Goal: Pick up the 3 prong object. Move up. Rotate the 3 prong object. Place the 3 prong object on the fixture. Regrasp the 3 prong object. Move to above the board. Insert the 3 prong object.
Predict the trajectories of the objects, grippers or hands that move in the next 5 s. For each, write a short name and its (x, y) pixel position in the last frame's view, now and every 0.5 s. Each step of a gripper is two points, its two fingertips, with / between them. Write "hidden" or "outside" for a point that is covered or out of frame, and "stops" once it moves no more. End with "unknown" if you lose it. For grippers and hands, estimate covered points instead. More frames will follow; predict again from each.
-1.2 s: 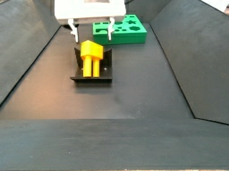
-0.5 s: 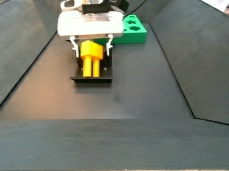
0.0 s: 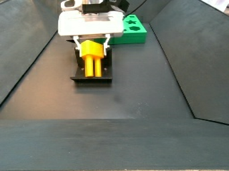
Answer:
yellow three-prong peg: (93, 57) (94, 43) (97, 22) hidden hidden hidden hidden hidden hidden hidden hidden
gripper: (89, 57)/(100, 57) (91, 43)/(103, 43) (92, 24)/(105, 24) (93, 3)/(107, 3) outside outside outside outside outside outside outside

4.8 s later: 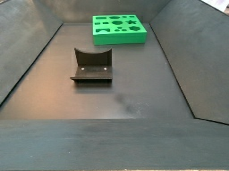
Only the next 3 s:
yellow three-prong peg: hidden hidden hidden (120, 12) (119, 15) (119, 18) (119, 20)
gripper: outside outside outside (117, 9)/(125, 10) (117, 12)/(124, 13) (118, 15)/(125, 17) (118, 19)/(125, 21)

